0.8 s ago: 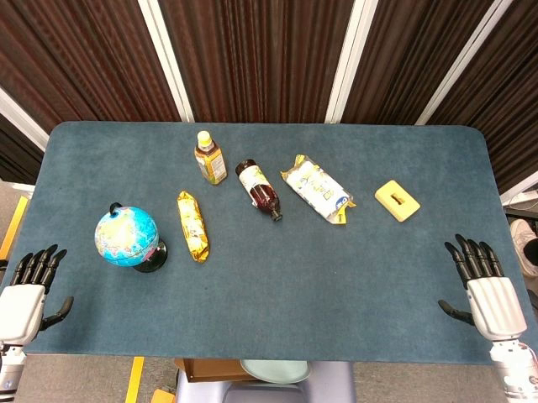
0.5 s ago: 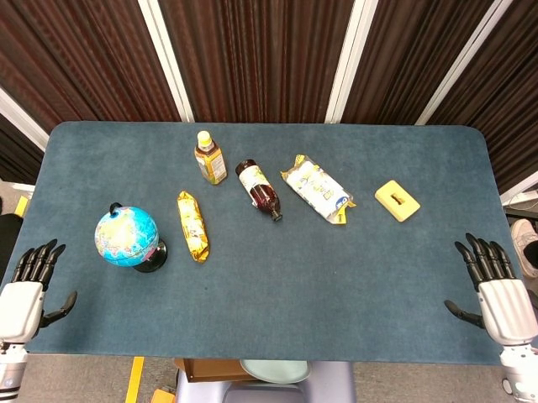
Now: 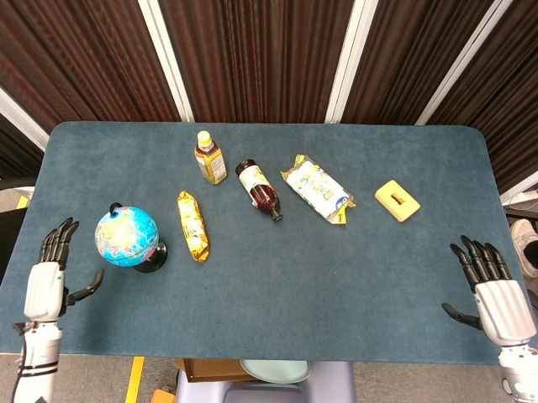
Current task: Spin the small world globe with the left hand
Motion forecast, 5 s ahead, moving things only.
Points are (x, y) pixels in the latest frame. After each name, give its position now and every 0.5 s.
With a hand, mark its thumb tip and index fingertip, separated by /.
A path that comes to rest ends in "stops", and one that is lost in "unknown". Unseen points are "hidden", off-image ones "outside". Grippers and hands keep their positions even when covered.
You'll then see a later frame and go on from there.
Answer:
left hand: (103, 269)/(78, 222) (117, 253)/(92, 208) (121, 249)/(96, 204) (112, 250)/(87, 207) (104, 246)/(79, 204) (95, 241)/(68, 200) (81, 240)/(47, 198) (112, 246)/(81, 202) (130, 247)/(103, 203) (124, 249)/(96, 205) (115, 249)/(85, 206)

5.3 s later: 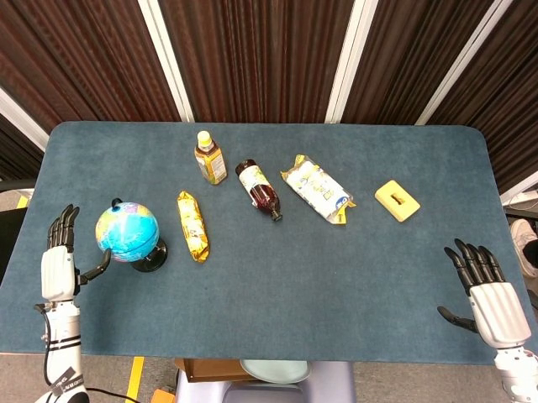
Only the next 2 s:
left hand: (109, 249)/(79, 207) (102, 245)/(71, 205) (98, 238)/(68, 198) (98, 232)/(66, 192) (85, 246)/(55, 203)

